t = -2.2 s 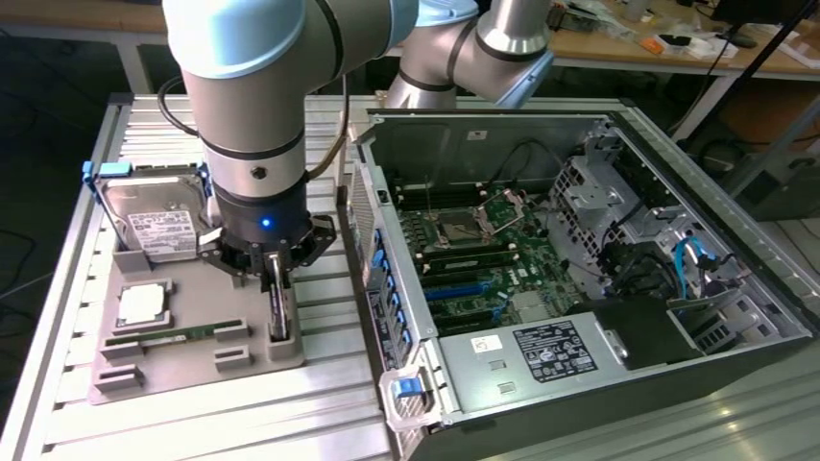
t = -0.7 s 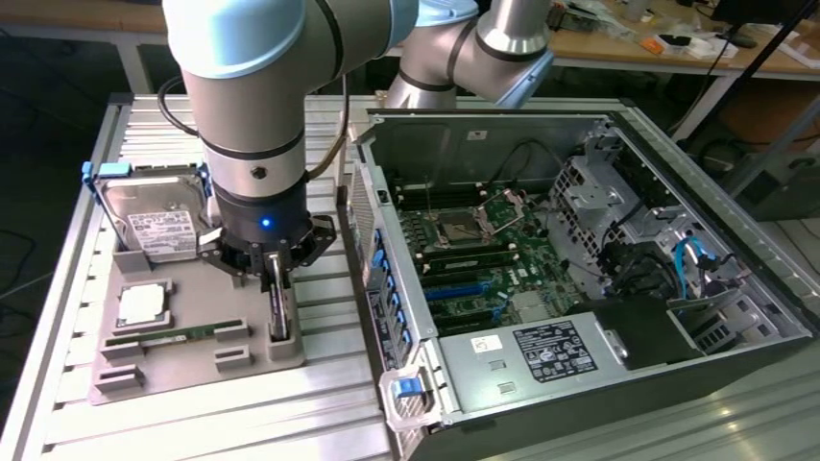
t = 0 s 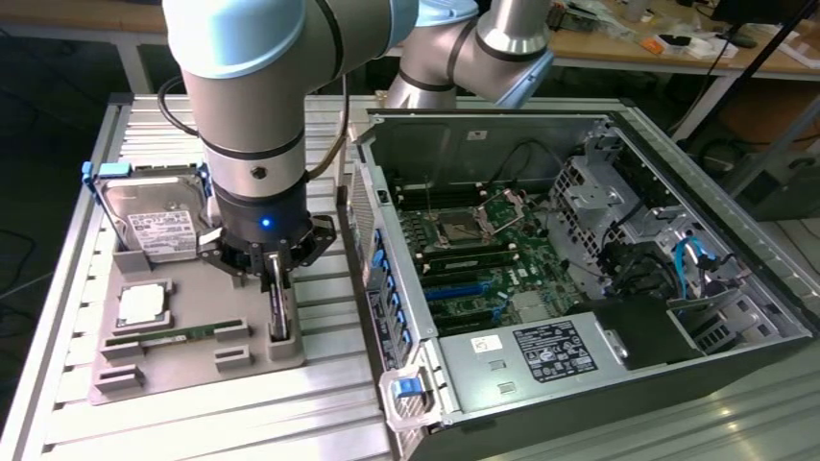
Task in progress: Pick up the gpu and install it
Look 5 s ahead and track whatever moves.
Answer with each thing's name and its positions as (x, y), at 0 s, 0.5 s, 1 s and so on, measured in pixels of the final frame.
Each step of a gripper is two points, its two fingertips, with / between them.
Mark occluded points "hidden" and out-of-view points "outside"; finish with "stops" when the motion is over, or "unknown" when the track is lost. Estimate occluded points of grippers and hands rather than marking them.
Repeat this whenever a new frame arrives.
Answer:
black graphics card: (278, 293) (277, 290) (277, 286) (276, 279) (275, 275) (275, 275) (274, 268) (273, 259) (272, 250) stops
gripper: (283, 281)/(267, 283) (283, 278)/(267, 280) (282, 271)/(266, 273) (281, 264)/(265, 266) (281, 260)/(265, 263) (281, 260)/(265, 263) (281, 253)/(264, 255) (279, 234)/(261, 236) stops

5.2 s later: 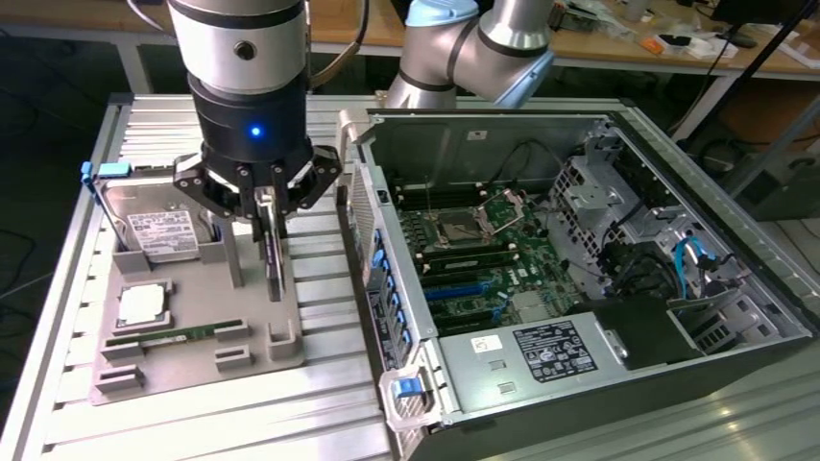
black graphics card: (272, 245) (271, 235) (270, 224) (268, 211) (267, 198) (270, 192) (274, 188) (279, 183) (283, 178) (290, 175) (299, 175)
gripper: (279, 230)/(261, 232) (278, 221)/(260, 223) (277, 210)/(258, 212) (276, 196)/(257, 198) (276, 184)/(255, 186) (275, 175)/(254, 177) (274, 165)/(253, 166) (275, 164)/(254, 166) (285, 164)/(264, 166) (298, 163)/(278, 165) (310, 163)/(289, 165)

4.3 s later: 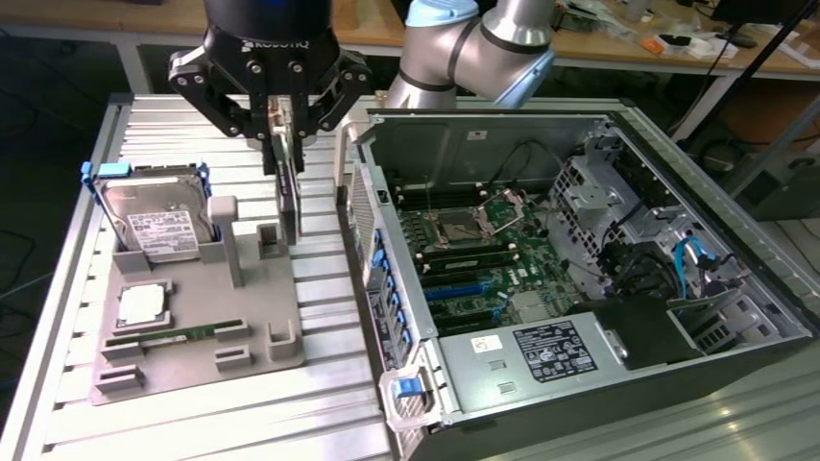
black graphics card: (286, 175) (295, 175) (305, 174) (315, 173) (325, 173) (334, 172) (344, 171) (353, 170) (360, 170) (365, 170) (372, 170)
gripper: (294, 164)/(273, 165) (306, 163)/(285, 165) (316, 163)/(296, 164) (325, 162)/(305, 163) (333, 160)/(313, 162) (344, 159)/(324, 161) (353, 159)/(333, 160) (360, 159)/(341, 160) (366, 158)/(347, 160) (372, 158)/(353, 160) (378, 158)/(360, 159)

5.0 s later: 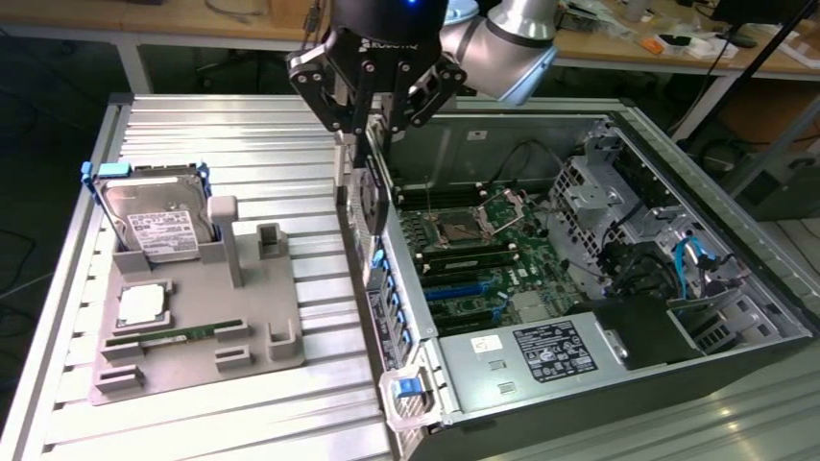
black graphics card: (372, 170) (378, 169) (384, 169) (391, 168) (396, 168) (400, 168) (406, 168) (412, 167) (418, 167) (424, 166) (428, 166)
gripper: (378, 158)/(360, 159) (385, 158)/(367, 159) (391, 157)/(372, 159) (395, 157)/(378, 159) (401, 157)/(384, 158) (406, 157)/(389, 158) (411, 157)/(394, 158) (417, 156)/(400, 158) (424, 156)/(406, 157) (429, 156)/(412, 157) (435, 156)/(417, 157)

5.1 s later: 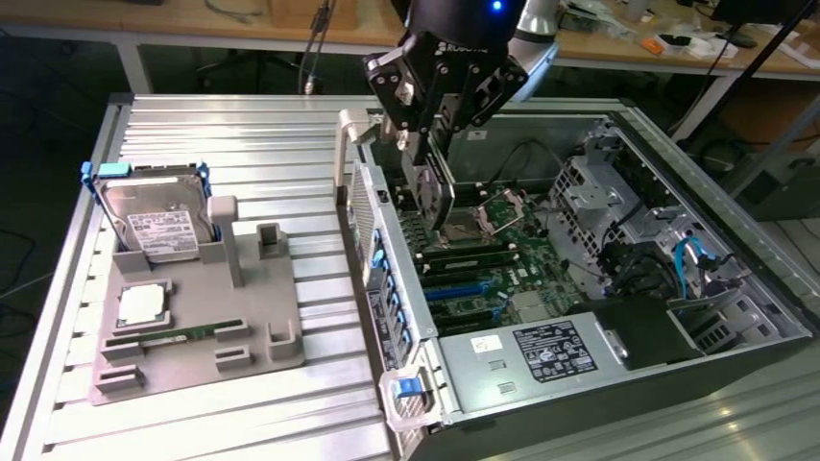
black graphics card: (429, 166) (435, 166) (440, 166) (445, 165) (450, 165) (454, 165) (459, 164) (464, 164) (469, 164) (474, 163) (478, 163)
gripper: (436, 156)/(419, 157) (441, 155)/(424, 157) (446, 155)/(429, 157) (451, 155)/(435, 156) (456, 155)/(440, 156) (462, 155)/(446, 156) (467, 154)/(451, 156) (471, 154)/(456, 156) (477, 154)/(462, 155) (482, 154)/(466, 155) (486, 154)/(470, 155)

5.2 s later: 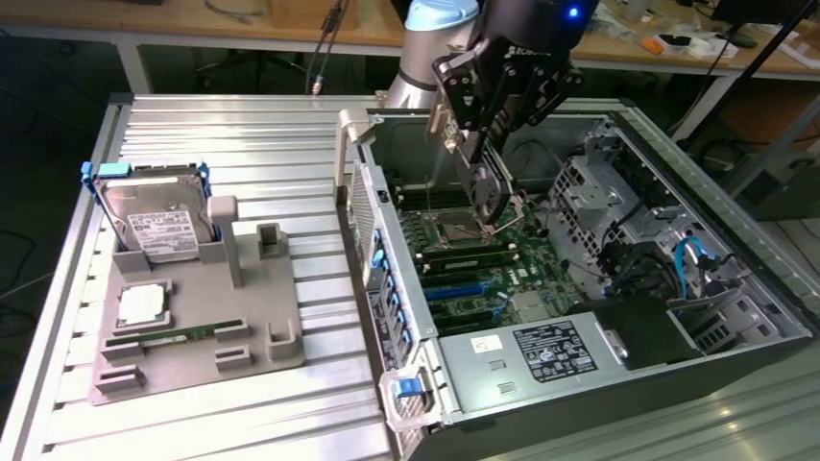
black graphics card: (480, 163) (484, 162) (488, 161) (491, 161) (493, 161) (495, 161) (498, 161) (501, 161) (504, 160) (509, 160) (515, 160)
gripper: (487, 154)/(472, 155) (491, 154)/(476, 155) (495, 153)/(480, 155) (498, 153)/(483, 155) (501, 153)/(485, 154) (502, 153)/(487, 154) (503, 153)/(488, 154) (505, 153)/(490, 154) (509, 153)/(494, 154) (515, 153)/(500, 154) (522, 152)/(507, 154)

